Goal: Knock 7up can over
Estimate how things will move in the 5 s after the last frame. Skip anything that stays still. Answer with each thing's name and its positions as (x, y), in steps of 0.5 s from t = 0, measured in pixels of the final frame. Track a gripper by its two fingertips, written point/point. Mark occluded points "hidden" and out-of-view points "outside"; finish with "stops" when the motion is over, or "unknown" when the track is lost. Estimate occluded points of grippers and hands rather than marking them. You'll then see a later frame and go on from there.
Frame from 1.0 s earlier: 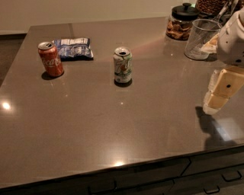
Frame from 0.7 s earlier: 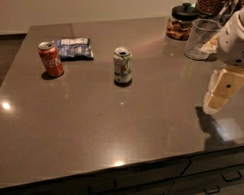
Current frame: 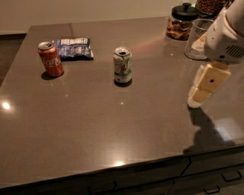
white and green 7up can: (123, 66) (123, 66) (123, 66) (123, 66) (123, 66) (123, 66) (123, 66) (122, 64) (126, 61) (129, 64) (130, 67)
robot gripper: (193, 105)/(193, 46) (172, 91)/(179, 42) (153, 78)/(169, 38) (135, 70)/(158, 36) (120, 68)/(146, 36) (113, 69)/(135, 42) (111, 69)/(125, 48) (113, 64)/(120, 52) (117, 62)/(121, 53) (119, 67)/(122, 56) (121, 71)/(122, 60)

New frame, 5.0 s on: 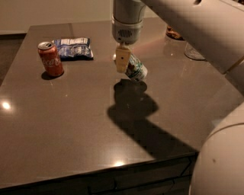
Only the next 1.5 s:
white and green 7up can: (130, 67) (128, 69) (123, 74) (118, 77)
robot gripper: (121, 71)/(122, 60) (120, 75)/(120, 63) (119, 84)/(118, 65) (118, 91)/(117, 66)

